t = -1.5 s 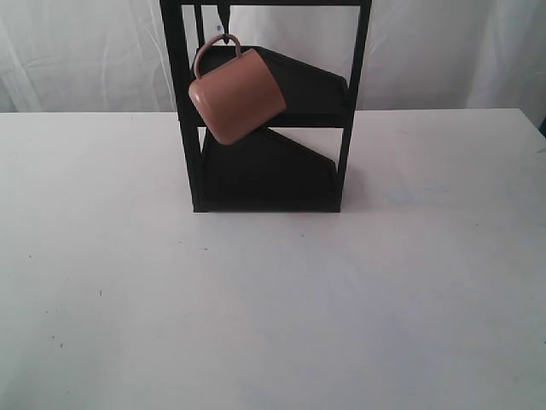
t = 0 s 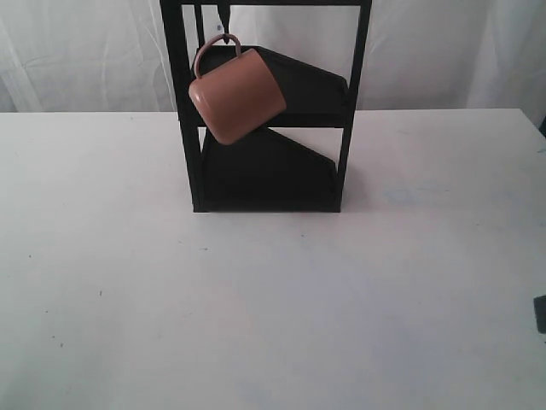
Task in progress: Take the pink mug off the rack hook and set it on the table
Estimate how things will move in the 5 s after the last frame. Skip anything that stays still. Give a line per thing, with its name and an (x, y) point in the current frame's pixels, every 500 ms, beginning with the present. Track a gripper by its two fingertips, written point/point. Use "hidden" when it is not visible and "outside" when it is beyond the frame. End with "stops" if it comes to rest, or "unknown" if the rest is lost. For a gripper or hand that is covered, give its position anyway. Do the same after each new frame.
robot's right gripper: outside (479, 344)/(479, 344) (410, 279)/(410, 279) (400, 266)/(400, 266) (396, 267)/(397, 267) (385, 151)/(386, 151) (350, 105)/(350, 105) (304, 140)/(312, 134) (302, 149)/(322, 135) (267, 91)/(297, 59) (257, 113)/(292, 84)

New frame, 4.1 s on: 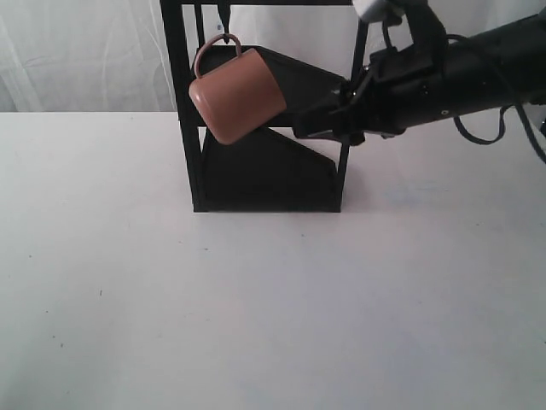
pink mug: (236, 93) (236, 93) (234, 93) (229, 94) (224, 95) (220, 95) (220, 95) (220, 95) (218, 94) (221, 83) (217, 95)
robot's right gripper: (296, 132)/(321, 119) (268, 88)/(303, 54) (252, 117)/(287, 91) (235, 131)/(267, 106) (237, 126)/(262, 106) (223, 133)/(248, 111) (228, 131)/(250, 113) (235, 125)/(244, 118) (236, 120)/(238, 118) (238, 111)/(239, 110) (233, 97)/(234, 96)

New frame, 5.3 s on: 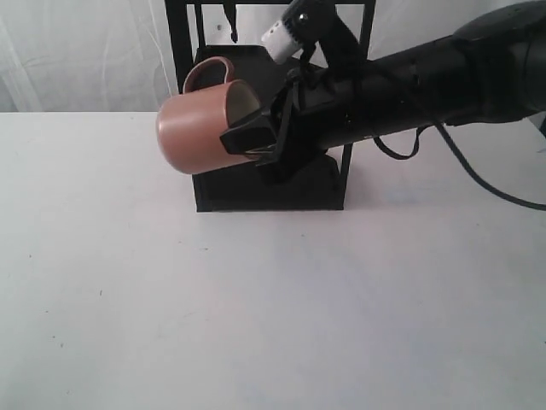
pink mug: (209, 122) (154, 91) (276, 203) (323, 236) (253, 254) (271, 246) (278, 278) (263, 265) (256, 262) stops
robot's right gripper: (224, 142)/(225, 141) (174, 115)/(176, 113) (289, 220)/(290, 218) (357, 228)/(359, 226) (250, 252)/(251, 250) (258, 248)/(260, 246) (265, 281)/(267, 279) (244, 265)/(246, 263) (243, 267)/(245, 265) (241, 278)/(248, 268) (225, 270)/(239, 250)

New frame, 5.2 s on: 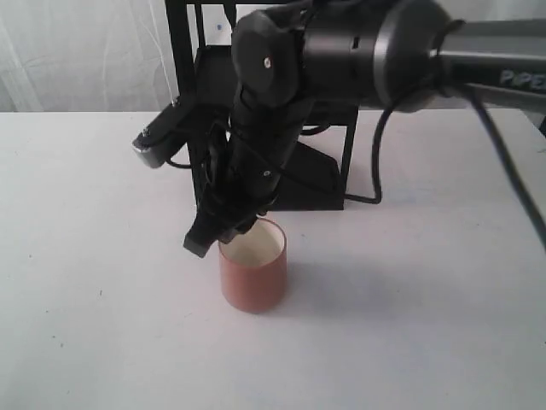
robot's right gripper: (220, 245)/(235, 225) (335, 216)/(335, 215) (536, 241)/(536, 241) outside outside outside outside outside outside outside outside

